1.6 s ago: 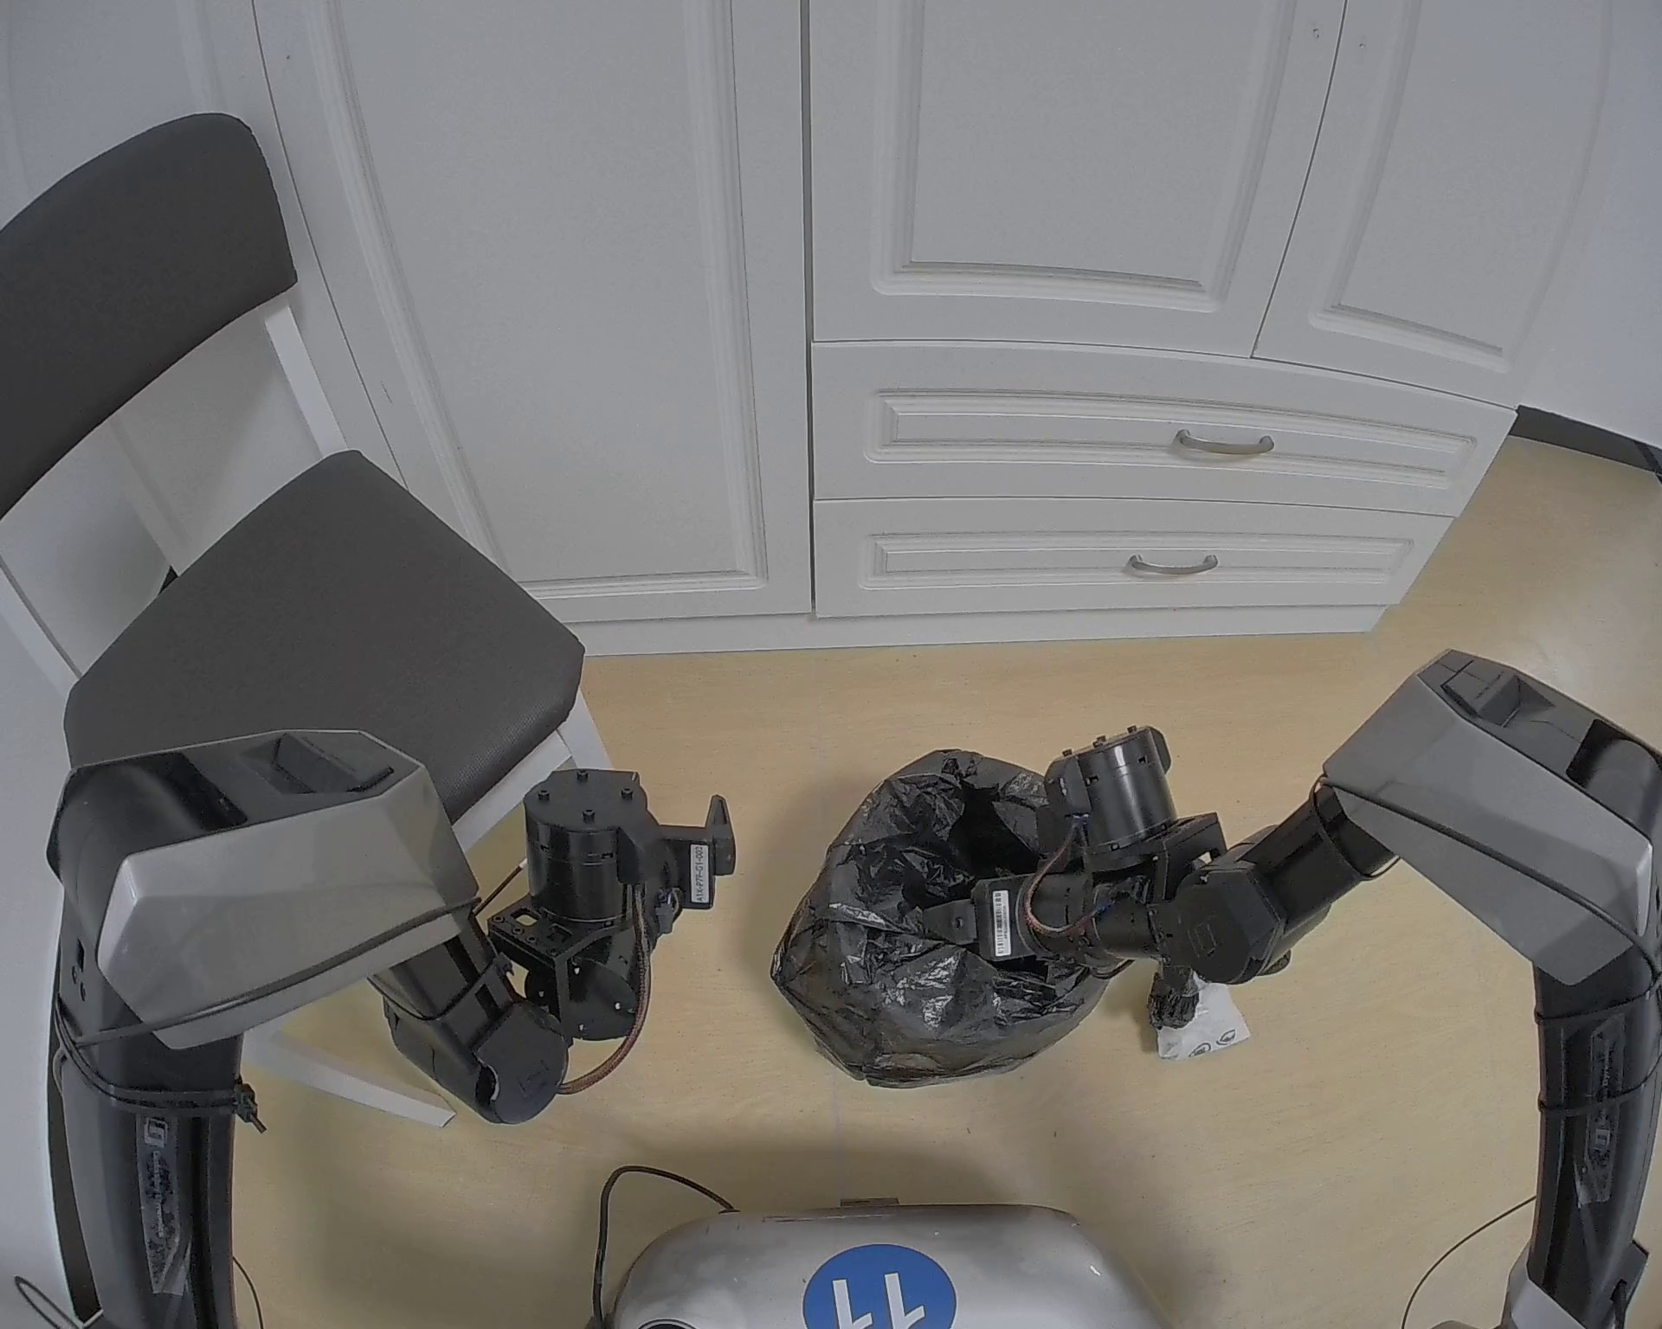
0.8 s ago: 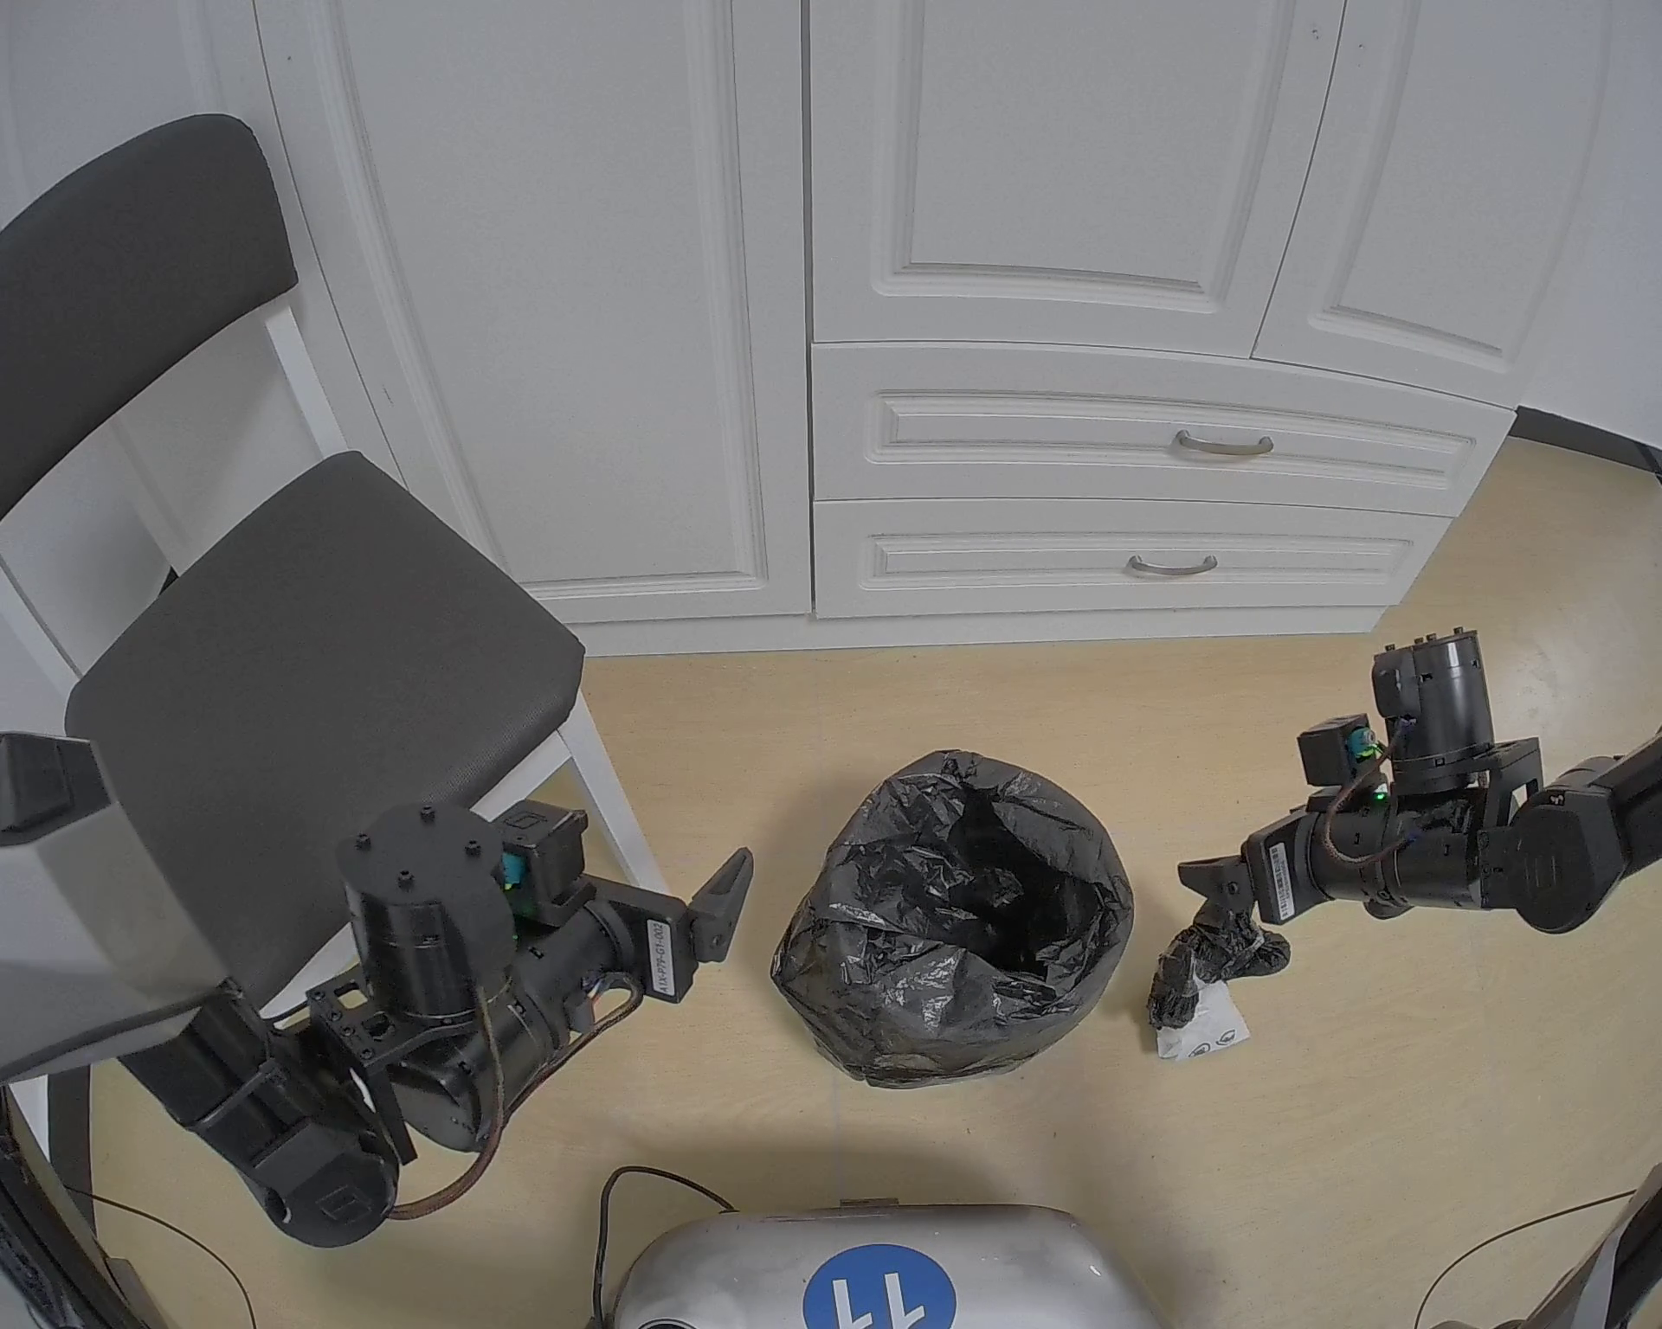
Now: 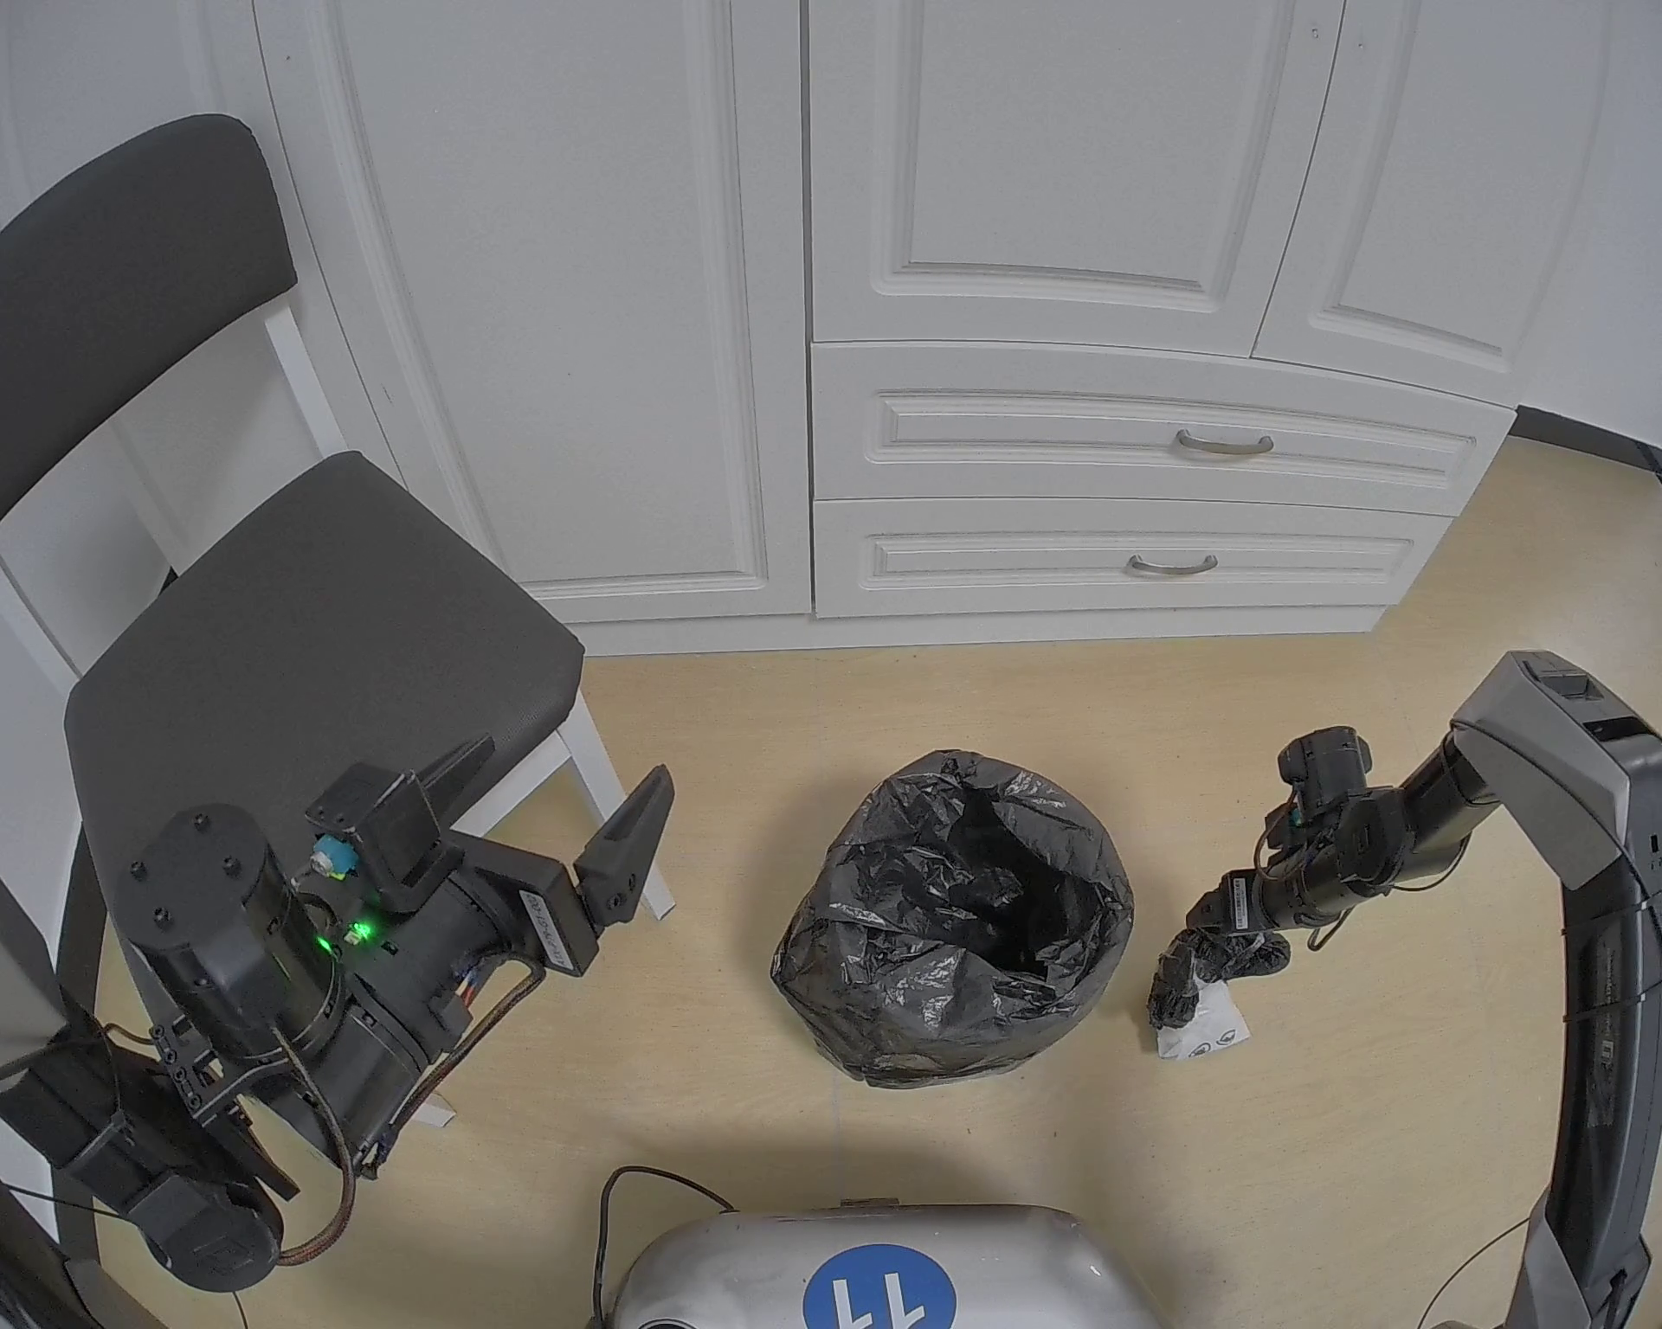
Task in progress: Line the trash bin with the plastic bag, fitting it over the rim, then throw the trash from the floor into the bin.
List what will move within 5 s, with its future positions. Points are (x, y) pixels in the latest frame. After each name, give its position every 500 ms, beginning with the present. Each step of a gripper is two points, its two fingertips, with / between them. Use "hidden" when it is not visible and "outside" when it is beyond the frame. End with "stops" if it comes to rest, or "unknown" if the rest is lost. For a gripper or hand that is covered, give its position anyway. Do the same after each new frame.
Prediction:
crumpled black plastic wrapper with white label: (1205, 989) (1201, 992) (1197, 994) (1231, 894) (1280, 629) (1228, 650) (1128, 732) (1053, 835) (1020, 919) (1001, 930) (985, 919)
robot's left gripper: (490, 747)/(659, 781) (464, 719)/(636, 752) (448, 702)/(623, 734) (435, 698)/(615, 734) (414, 657)/(605, 700) (366, 623)/(566, 673) (191, 501)/(377, 514) (98, 458)/(270, 449) (93, 464)/(264, 455) (103, 475)/(275, 472) (66, 491)/(231, 490)
robot's right gripper: (1194, 923)/(1282, 914) (1175, 937)/(1261, 934) (1172, 977)/(1221, 973) (1224, 911)/(1229, 910) (1293, 651)/(1300, 652) (1240, 581)/(1248, 580) (1151, 761)/(1159, 760) (1042, 874)/(1050, 874) (1056, 955)/(1063, 954) (1021, 913)/(1028, 912) (1019, 933)/(1025, 933)

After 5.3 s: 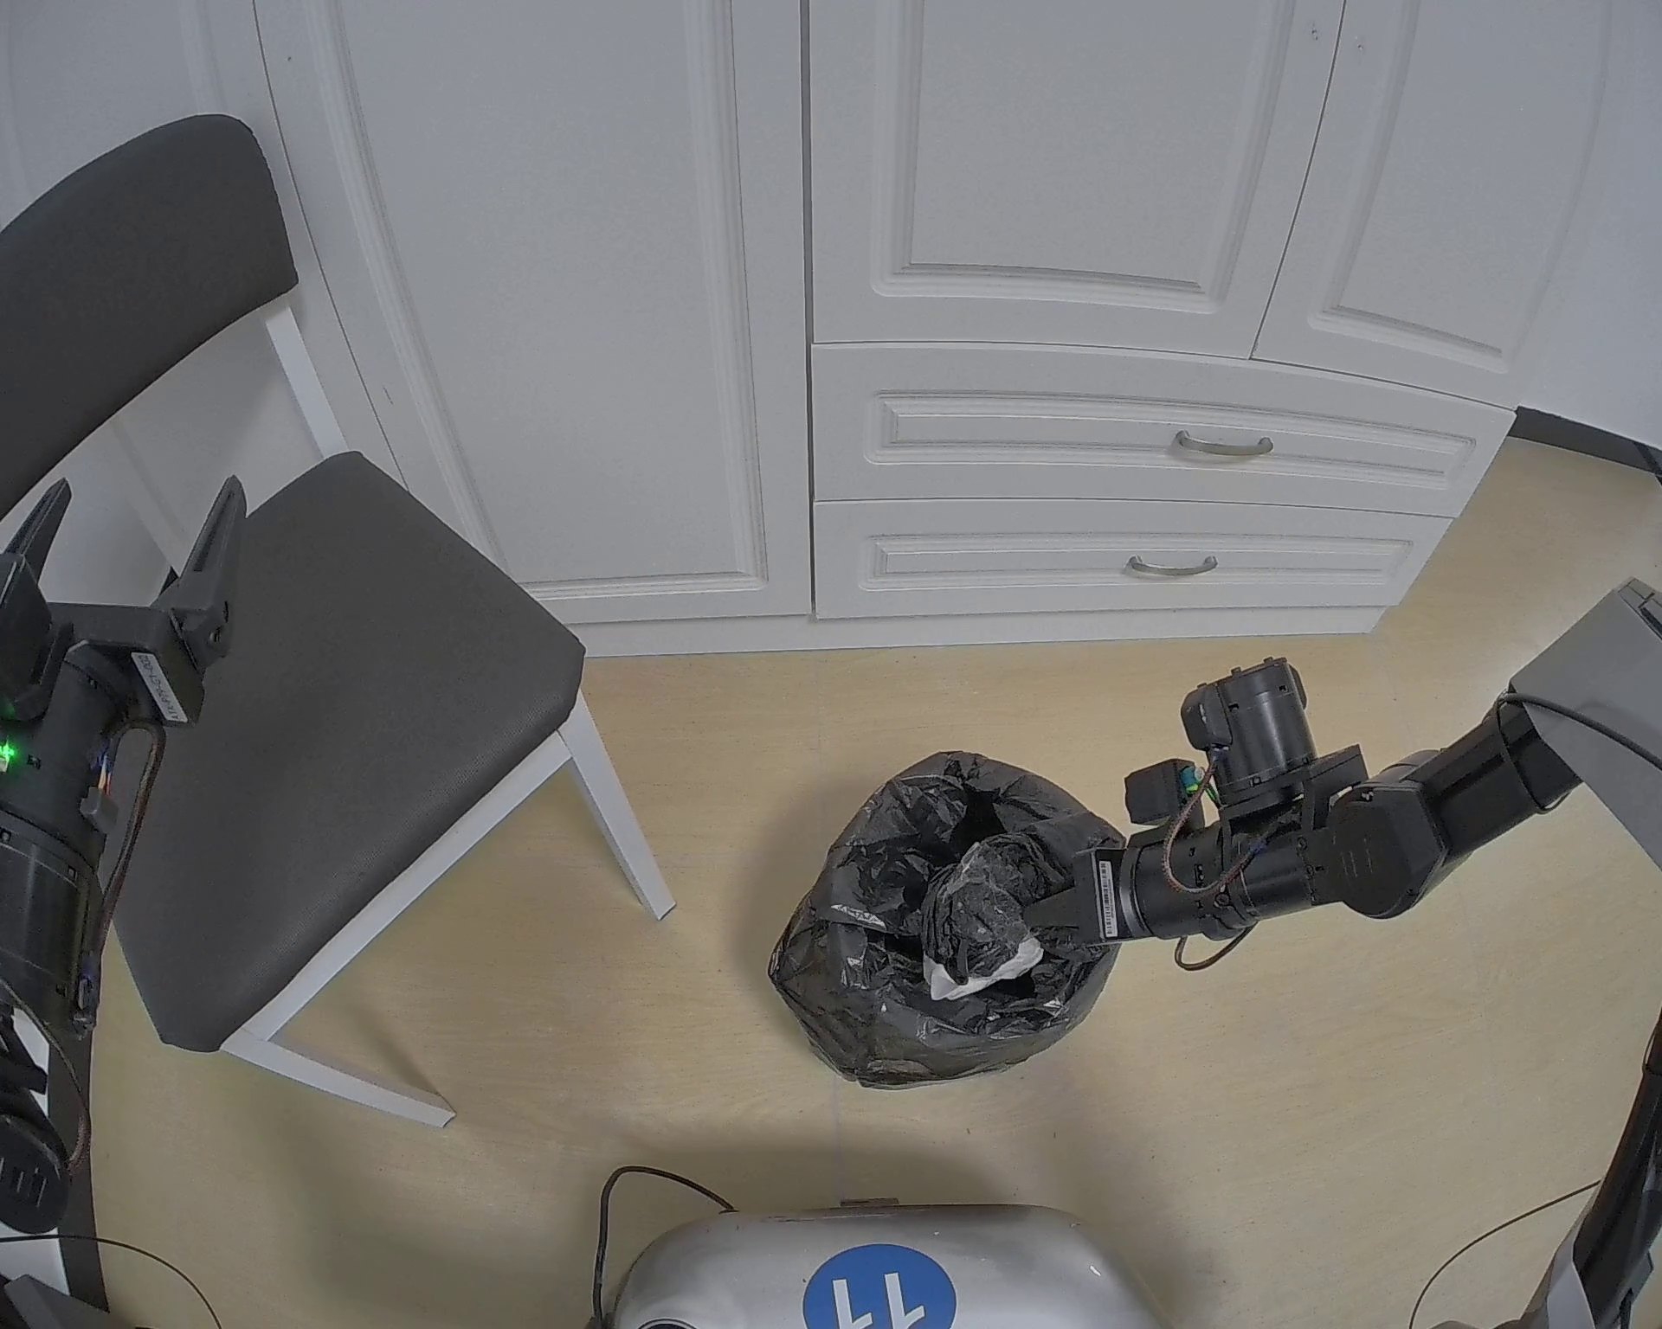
crumpled black plastic wrapper with white label: (997, 911) (982, 883) (982, 929) (987, 934) (996, 910) (1001, 883) (998, 866) (979, 898) (973, 916) stops
robot's left gripper: (67, 495)/(231, 494) (52, 512)/(211, 513) (8, 553)/(151, 557) (11, 576)/(150, 585) stops
robot's right gripper: (1032, 920)/(1038, 919) (1012, 898)/(1019, 898) (1006, 941)/(1012, 941) (1007, 944)/(1014, 943) (1021, 910)/(1028, 910) (1000, 906)/(1007, 907) (1003, 861)/(1012, 862) (963, 912)/(972, 912) (975, 929)/(984, 929) (957, 930)/(964, 931) (953, 944)/(960, 946)

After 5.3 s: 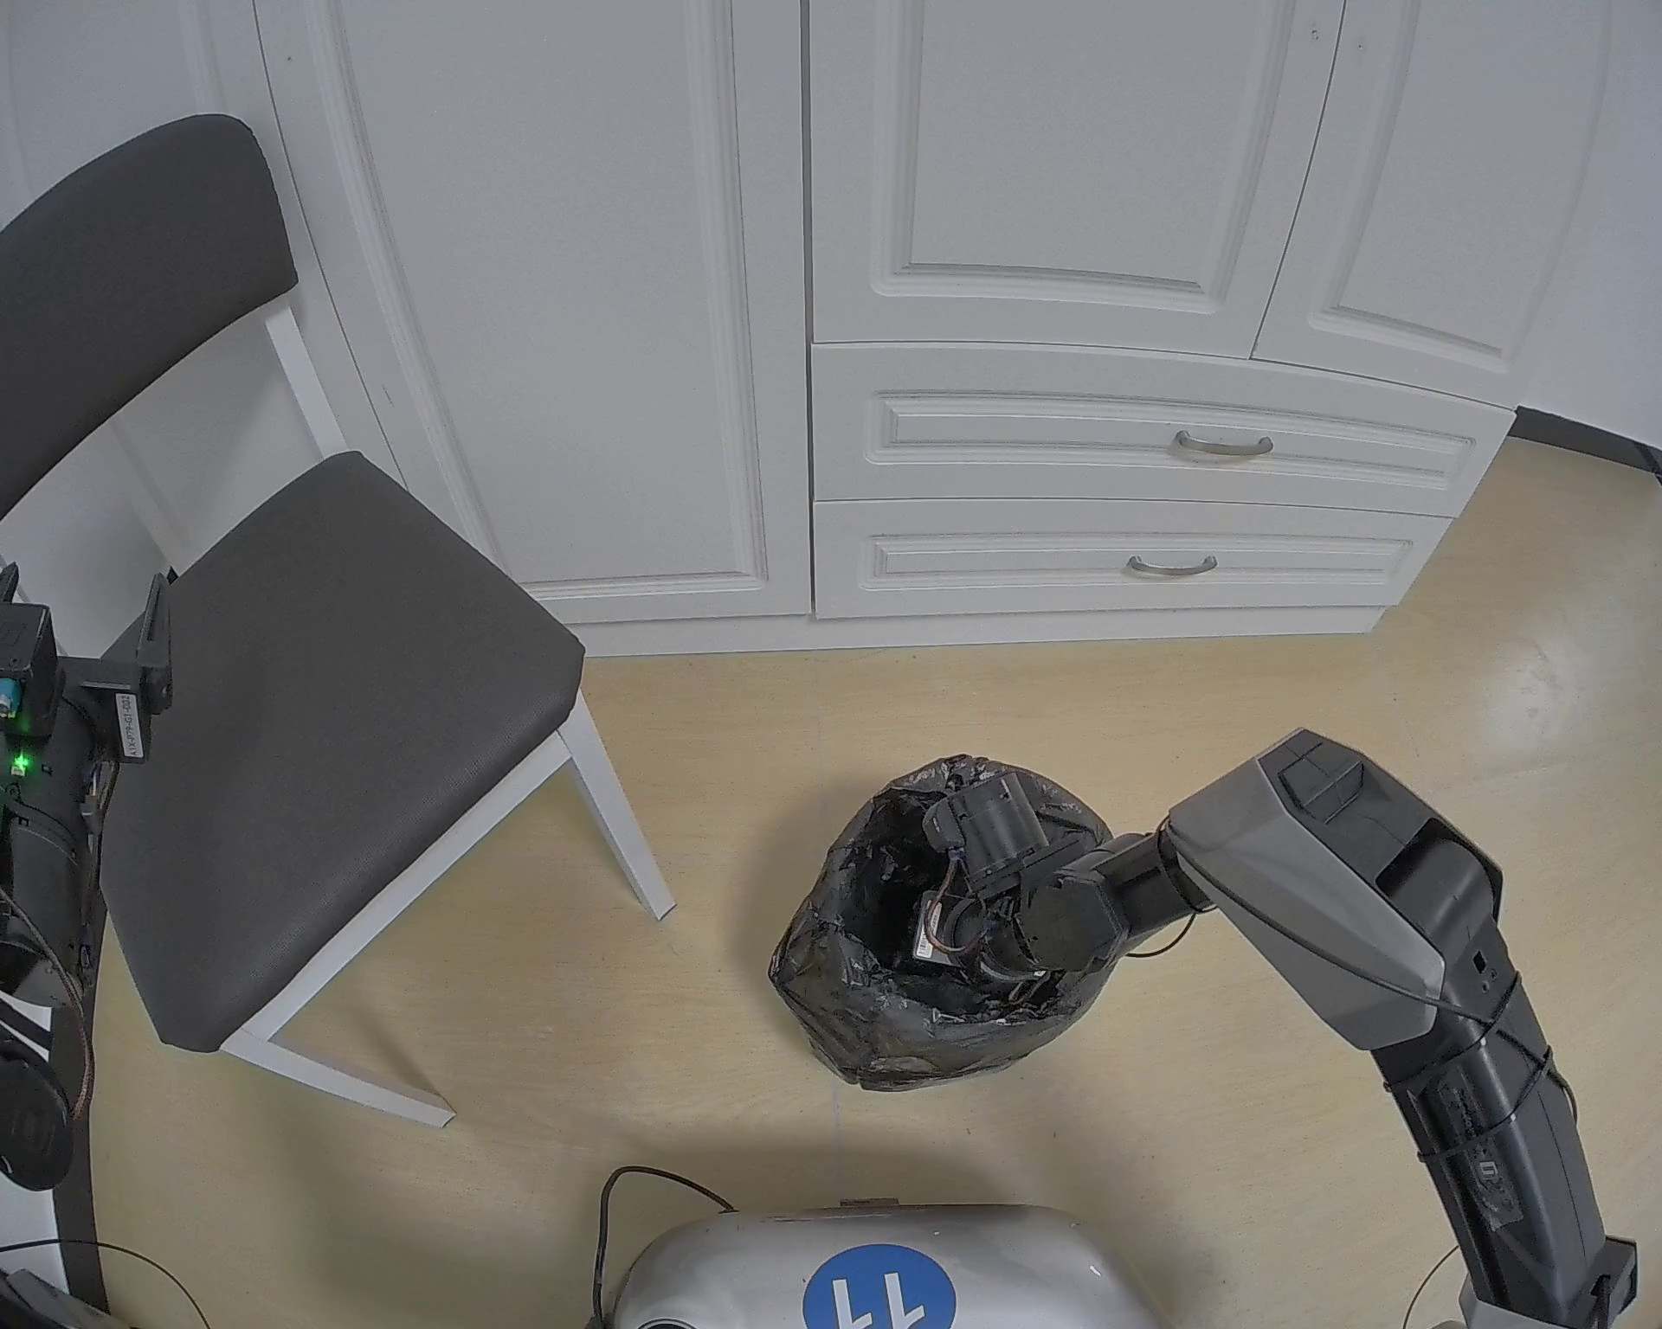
robot's left gripper: (15, 579)/(155, 589) (21, 584)/(162, 596) (20, 583)/(161, 595) (89, 625)/(241, 661) (222, 735)/(372, 763) (204, 748)/(342, 757) (130, 744)/(268, 757) outside/(115, 734) outside outside outside
robot's right gripper: (948, 945)/(955, 946) (939, 949)/(957, 952) (908, 914)/(1018, 937) (981, 879)/(1104, 878) (1041, 784)/(1160, 776) (1133, 770)/(1244, 738) (1223, 745)/(1330, 710) (1409, 690)/(1511, 673) (1633, 624)/outside outside outside

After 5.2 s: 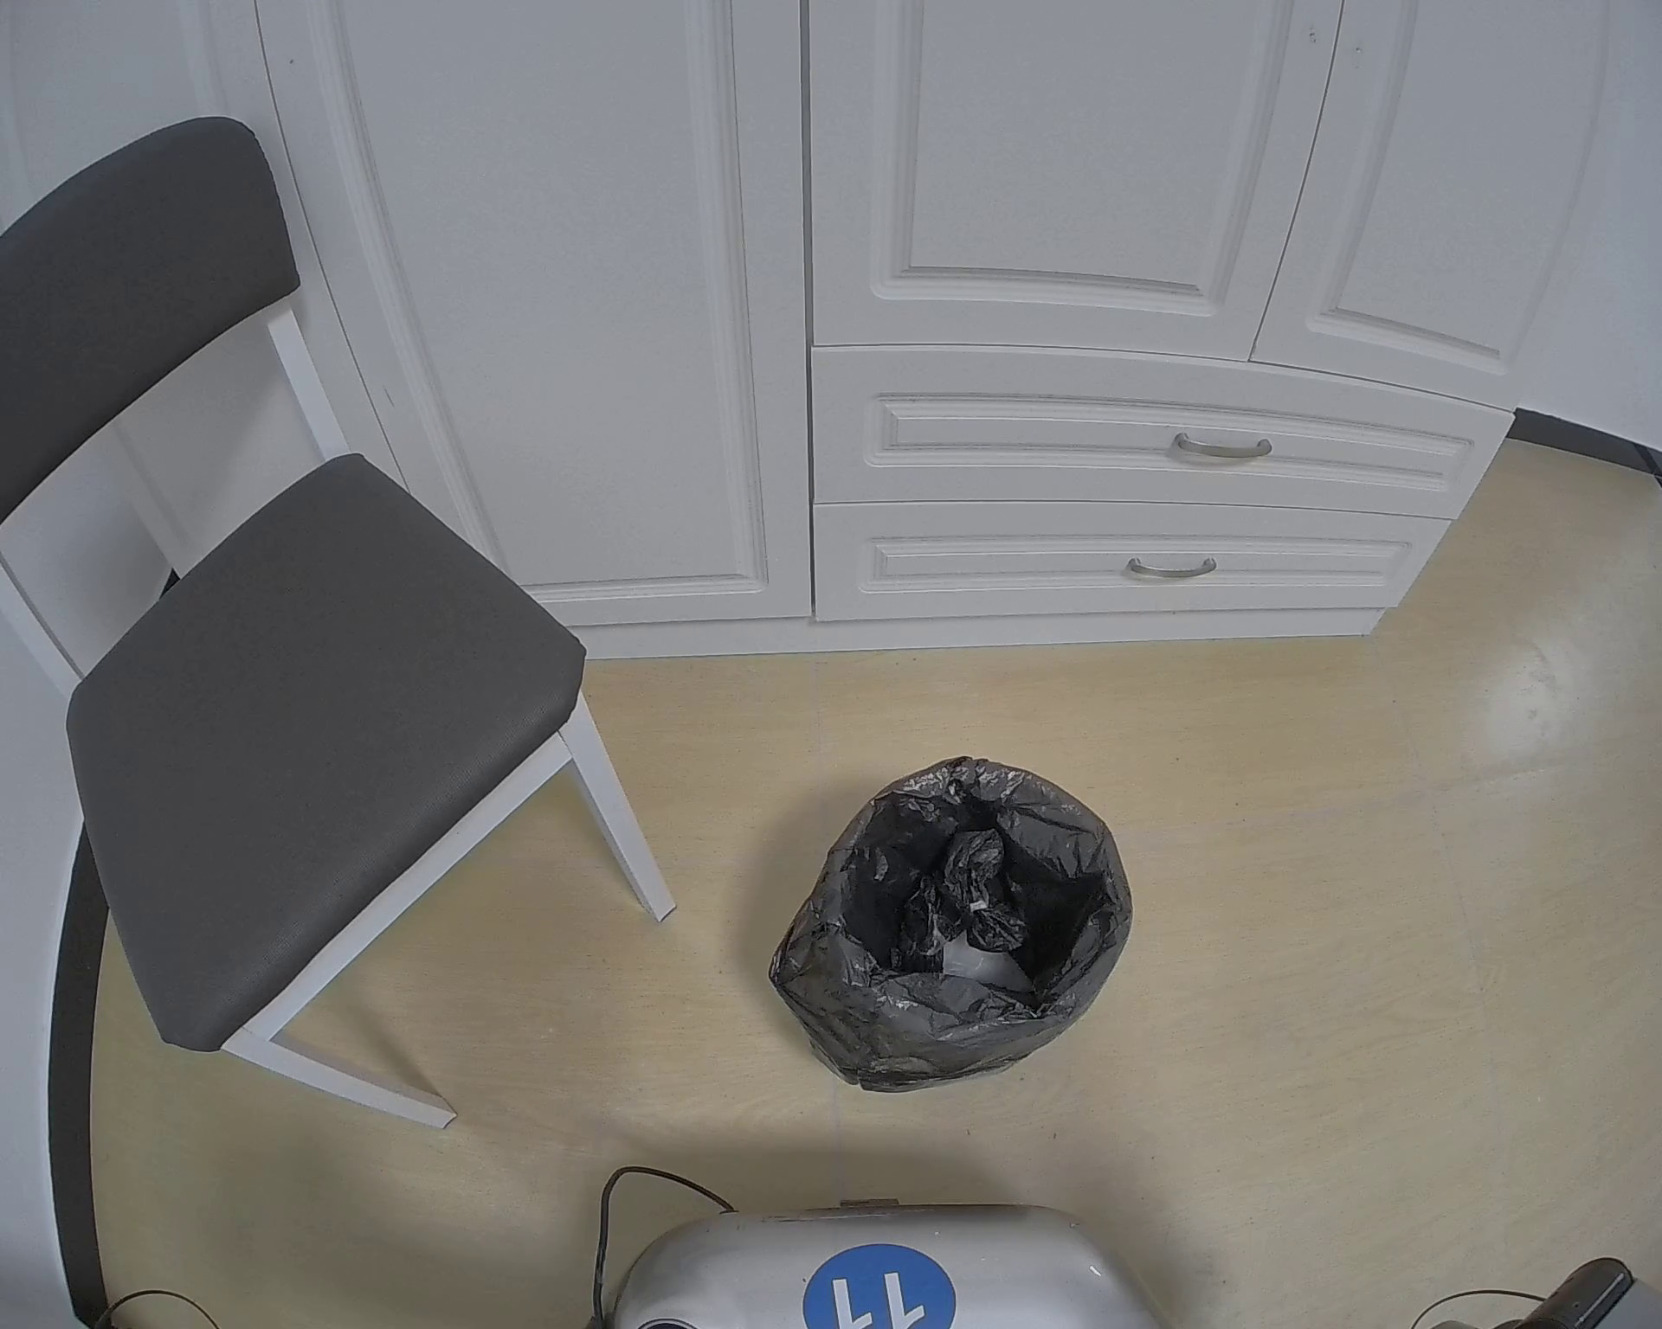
robot's left gripper: outside outside outside outside outside outside outside/(47, 1065) (15, 1089)/(128, 1127) (33, 1096)/(149, 1142) (79, 1122)/(202, 1185) (79, 1121)/(202, 1185)
robot's right gripper: outside outside outside outside outside outside (1650, 1029)/outside (1583, 1092)/outside (1573, 1102)/(1657, 1053) (1560, 1116)/(1649, 1059) (1539, 1138)/(1633, 1074)

